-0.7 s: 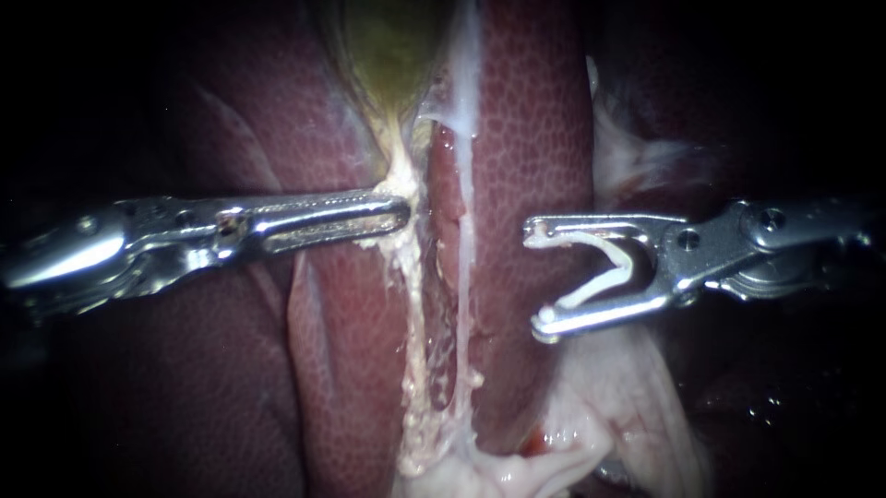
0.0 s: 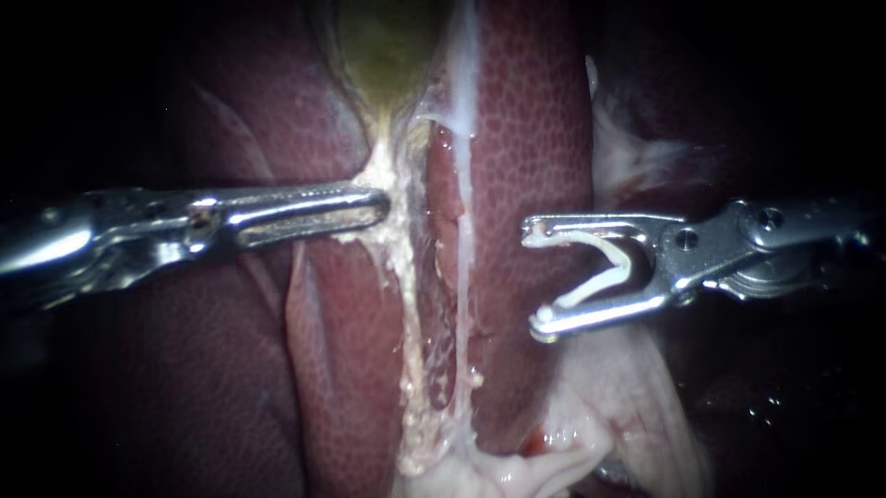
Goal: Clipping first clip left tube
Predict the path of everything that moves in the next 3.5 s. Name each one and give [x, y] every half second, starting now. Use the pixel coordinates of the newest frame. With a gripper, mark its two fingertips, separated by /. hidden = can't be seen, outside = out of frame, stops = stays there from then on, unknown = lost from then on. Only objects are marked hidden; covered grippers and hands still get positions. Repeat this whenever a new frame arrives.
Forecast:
white surgical clip: [579, 273] [527, 290] [476, 308] [425, 325] [407, 339] [383, 377] [370, 388] [369, 392]
cream-colored tissue tube: [407, 304] [392, 302] [377, 299] [361, 296] [358, 295] stops
left gripper: [389, 201]/[386, 213] [365, 188]/[362, 201] [340, 175]/[337, 188] [316, 162]/[313, 176] stops
right gripper: [525, 225]/[533, 332] [476, 245]/[482, 345] [428, 265]/[431, 358] [379, 285]/[379, 371] [368, 295]/[361, 383] [339, 337]/[343, 426] [325, 352]/[332, 437] [320, 385]/[323, 416]

